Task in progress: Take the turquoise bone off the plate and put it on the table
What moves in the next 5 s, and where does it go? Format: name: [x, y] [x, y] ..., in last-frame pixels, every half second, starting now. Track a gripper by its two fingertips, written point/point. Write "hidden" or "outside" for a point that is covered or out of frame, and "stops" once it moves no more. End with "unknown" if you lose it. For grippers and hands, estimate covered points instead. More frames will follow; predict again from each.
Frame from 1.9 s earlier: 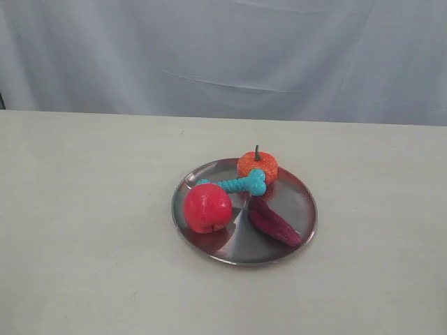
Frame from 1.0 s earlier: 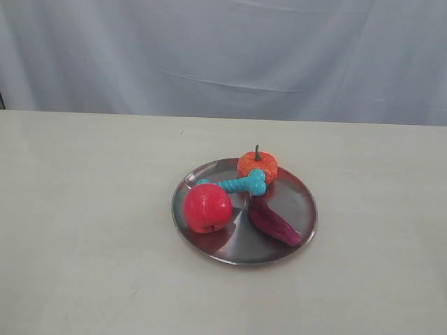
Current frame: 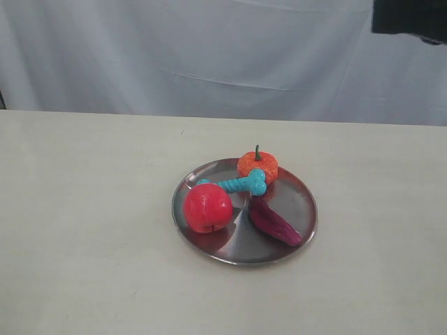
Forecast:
turquoise toy bone: [233, 185] [233, 185] [233, 185] [232, 184] [230, 179] [229, 175] [256, 78] [362, 70] [356, 193] [344, 208] [342, 207]
red apple: [207, 208] [207, 208] [207, 208] [208, 208] [208, 208] [209, 208] [207, 192] [206, 179] [208, 177] [208, 178] [203, 180]
robot's right gripper: outside [313, 86]/[313, 86] [259, 155]/[269, 133] [242, 181]/[248, 156] [235, 192]/[241, 169] [235, 192]/[239, 177] [236, 90]/[250, 77] [351, 53]/[375, 43] [351, 194]/[370, 189] [329, 214]/[355, 207] [354, 134]/[355, 134]

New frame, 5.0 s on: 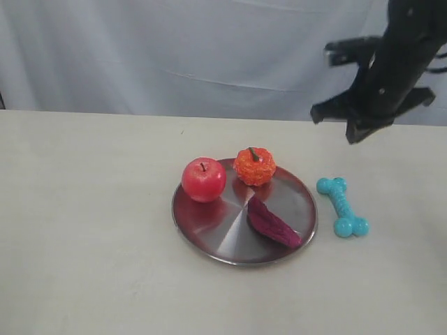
robot's right gripper: [354, 134]/[355, 134] outside outside outside outside outside outside outside outside outside outside

